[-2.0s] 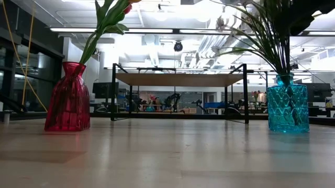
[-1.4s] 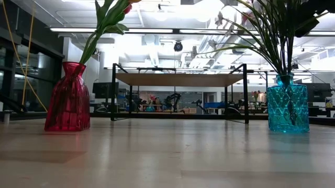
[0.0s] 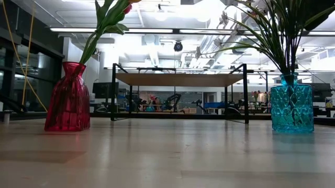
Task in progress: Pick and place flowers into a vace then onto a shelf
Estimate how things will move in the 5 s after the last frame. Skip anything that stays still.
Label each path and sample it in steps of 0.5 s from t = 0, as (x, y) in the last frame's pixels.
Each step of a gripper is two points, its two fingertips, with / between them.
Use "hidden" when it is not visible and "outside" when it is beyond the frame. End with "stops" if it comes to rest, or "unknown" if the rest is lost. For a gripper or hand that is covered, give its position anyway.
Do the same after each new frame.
left gripper: outside outside outside outside outside outside outside (41, 68)/(47, 66) (55, 70)/(60, 68) (77, 60)/(84, 56) (80, 57)/(99, 49)
right gripper: (291, 24)/(308, 29) (300, 1)/(314, 5) outside outside outside outside outside outside outside outside outside

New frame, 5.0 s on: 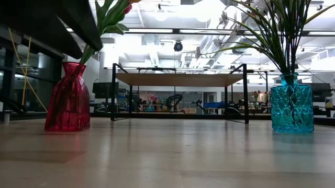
left gripper: (80, 57)/(99, 49) (46, 62)/(87, 58) (53, 59)/(87, 54) (52, 68)/(87, 67) (54, 76)/(87, 76) (62, 80)/(94, 82) (68, 82)/(101, 85) (71, 83)/(103, 86) (73, 84)/(105, 87) (75, 85)/(107, 87) (77, 87)/(105, 90)

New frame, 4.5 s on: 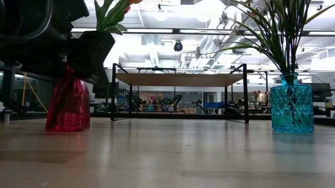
red glass vase: (68, 97) (68, 97) (68, 97) (69, 98) (69, 97) (67, 94) (73, 79) (104, 47) (137, 27) (148, 43) (150, 56)
bunch of tulips: (97, 42) (97, 42) (97, 42) (100, 42) (104, 42) (104, 39) (104, 27) (119, 8) (143, 1) (157, 9) (160, 22)
left gripper: (75, 85)/(107, 87) (77, 87)/(105, 90) (78, 89)/(104, 93) (82, 90)/(102, 94) (81, 87)/(100, 90) (79, 83)/(97, 86) (83, 70)/(100, 73) (107, 41)/(122, 44) (135, 23)/(147, 25) (144, 37)/(157, 39) (146, 47)/(158, 49)

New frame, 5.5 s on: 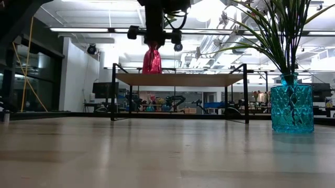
left gripper: (147, 48)/(158, 50) (147, 49)/(159, 53) (148, 47)/(162, 51) (148, 46)/(163, 51) (150, 41)/(163, 45) (152, 32)/(166, 34) (155, 37)/(171, 37) (157, 44)/(174, 43) (156, 56)/(172, 55) (155, 63)/(170, 63) (155, 64)/(167, 64)

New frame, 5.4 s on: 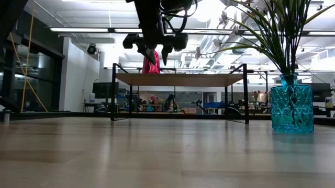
left gripper: (154, 64)/(165, 65) (153, 66)/(162, 66) (151, 67)/(159, 68) (157, 46)/(168, 44) (163, 29)/(174, 25) outside outside (136, 6)/(140, 5) (132, 11)/(136, 9) stops

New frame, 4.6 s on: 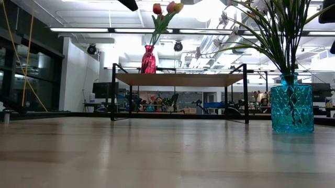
blue glass vase: (292, 104) (292, 104) (292, 104) (292, 104) (292, 104) (291, 104) (289, 104) (289, 104) (288, 104) (286, 104) (284, 104)
flower bunch with long grassy leaves: (275, 38) (275, 38) (275, 38) (275, 38) (275, 38) (275, 38) (273, 38) (273, 38) (271, 37) (269, 37) (266, 36)
right gripper: outside outside (301, 56)/(316, 67) (300, 61)/(312, 73) (298, 67)/(307, 81) (293, 79)/(305, 87) (288, 78)/(303, 85) (283, 78)/(300, 84) (279, 79)/(297, 84) (275, 81)/(293, 85) (271, 83)/(289, 85)

